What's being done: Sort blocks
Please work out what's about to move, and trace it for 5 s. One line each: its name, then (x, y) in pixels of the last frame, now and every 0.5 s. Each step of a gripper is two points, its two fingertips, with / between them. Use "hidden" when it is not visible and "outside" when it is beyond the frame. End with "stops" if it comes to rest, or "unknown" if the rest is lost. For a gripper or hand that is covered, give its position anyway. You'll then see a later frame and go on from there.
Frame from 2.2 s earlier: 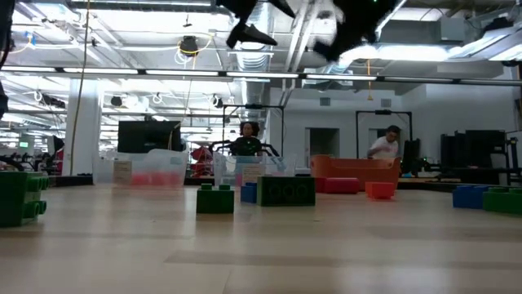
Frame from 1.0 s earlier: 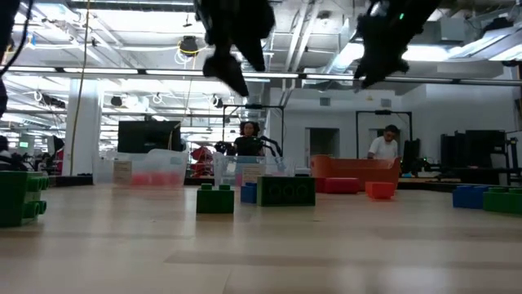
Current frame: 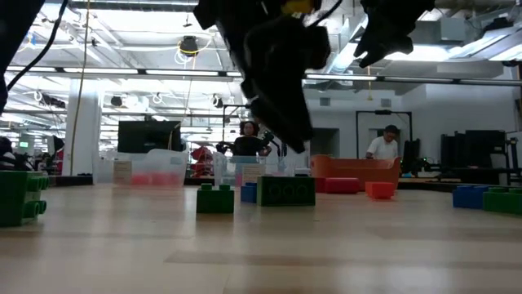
long green brick: (285, 191) (254, 194) (247, 194) (247, 194) (256, 172) (291, 85) (311, 13) (313, 1) (322, 1) hidden hidden
robot's left gripper: (300, 148)/(307, 136) (283, 193)/(289, 193) (268, 177)/(271, 175) (247, 187)/(249, 186) (247, 192)/(248, 193) (311, 78)/(314, 62) (318, 14)/outside outside (322, 3)/outside (301, 32)/outside (250, 45)/(245, 17)
robot's right gripper: (354, 57)/(360, 66) (354, 55)/(360, 64) (353, 54)/(359, 64) (350, 52)/(357, 62) (354, 44)/(359, 55) outside/(364, 0) outside outside outside/(309, 1) outside/(439, 8) outside

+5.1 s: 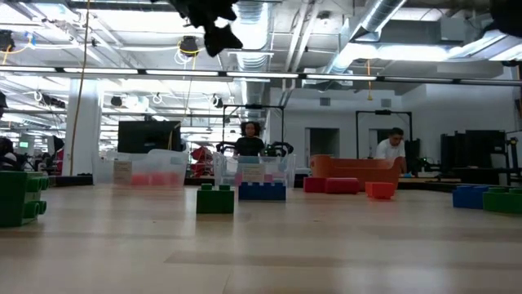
blue brick: hidden hidden hidden hidden hidden hidden hidden hidden hidden (87, 112) (190, 62)
robot's left gripper: (241, 47)/(235, 20) (207, 60)/(199, 38) (189, 89)/(186, 67) (183, 89)/(189, 77) (102, 95)/(89, 74) (48, 111)/(10, 87) (12, 162)/outside outside outside (122, 124)/(117, 120) (263, 53)/(262, 37)
robot's right gripper: outside outside (397, 96)/(420, 105) (384, 134)/(410, 140) (350, 126)/(367, 131) (345, 64)/(357, 70) (358, 42)/(370, 51) (358, 42)/(370, 50) (359, 42)/(370, 51) (355, 40)/(367, 49) outside

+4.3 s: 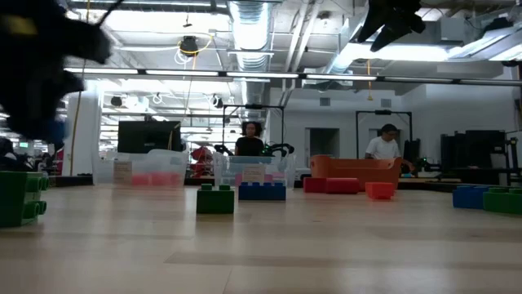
blue brick: (46, 131) (149, 82) (251, 32) (313, 2) hidden hidden hidden hidden hidden hidden hidden
robot's left gripper: (50, 142)/(36, 141) (220, 85)/(220, 74) (308, 14)/outside outside outside (318, 5)/outside (295, 49)/(295, 13) (248, 73)/(248, 55) (252, 112)/(253, 103) (257, 148)/(255, 145) (253, 185)/(252, 191)
robot's right gripper: (358, 42)/(370, 51) (334, 1)/(336, 17) outside outside outside outside (351, 85)/(350, 86) (352, 155)/(357, 155) (342, 137)/(352, 138) (352, 44)/(361, 51) (362, 31)/(369, 39)

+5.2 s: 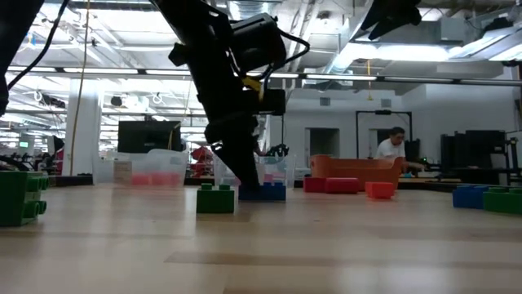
long blue brick: (262, 191) (263, 192) (285, 96) (285, 72) (285, 48) (296, 49) hidden hidden hidden hidden hidden
robot's left gripper: (255, 183)/(255, 189) (252, 195)/(253, 196) (277, 102)/(281, 103) (282, 51)/(286, 53) (277, 53)/(279, 56) (277, 54)/(280, 56) (265, 69)/(273, 68) (236, 91)/(244, 76) (245, 84)/(251, 73) (244, 83)/(248, 73) (237, 87)/(241, 77)
robot's right gripper: (361, 30)/(369, 38) (362, 28)/(369, 37) (342, 27)/(350, 46) (299, 30)/(312, 60) (276, 29)/(289, 61) (271, 46)/(277, 60) (326, 90)/(331, 95) (343, 136)/(355, 142) (334, 104)/(336, 114) (344, 154)/(343, 156) (341, 177)/(338, 176)

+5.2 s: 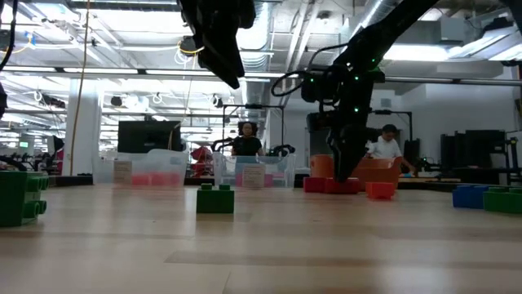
red brick: (342, 185) (344, 185) (327, 136) (303, 74) (280, 13) (276, 4) (264, 60) (249, 130) (233, 163) (233, 180) (233, 180)
robot's left gripper: (236, 87)/(240, 77) (233, 89)/(237, 79) (251, 79)/(252, 68) (283, 39)/(287, 19) (293, 14)/outside (292, 11)/(294, 1) (272, 48)/(274, 41) (241, 152)/(247, 150) (230, 161)/(238, 159) (232, 106)/(238, 103) (226, 55)/(232, 47)
robot's right gripper: (342, 182)/(337, 180) (344, 194)/(341, 193) (301, 85)/(302, 89) outside/(286, 2) outside outside outside/(292, 18) (309, 11)/(320, 29) (311, 10)/(324, 28) (314, 87)/(322, 95) (320, 161)/(318, 157)

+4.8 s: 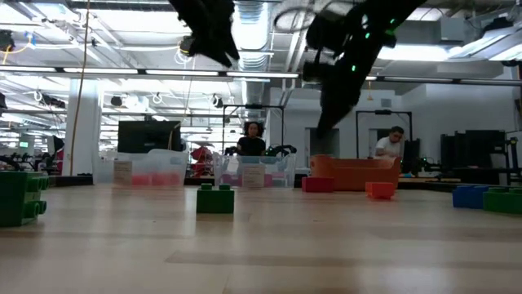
red brick: (317, 185) (320, 185) (323, 185) (325, 185) (328, 175) (272, 96) (253, 59) (250, 35) (246, 12) (244, 15) (245, 60)
robot's left gripper: (231, 67)/(238, 61) (221, 47)/(227, 38) (205, 31)/(211, 22) (173, 17)/(180, 8) (168, 14)/(174, 5) (182, 70)/(184, 62) (219, 84)/(224, 74) (250, 41)/(253, 27) (253, 27)/(255, 12) (253, 11)/(255, 1) (250, 67)/(252, 59)
robot's right gripper: (317, 137)/(317, 136) (317, 166)/(316, 161) (313, 179)/(311, 176) (315, 184)/(311, 181) (327, 183)/(322, 181) (260, 88)/(262, 91) (239, 32)/(241, 39) outside outside outside outside/(291, 11)

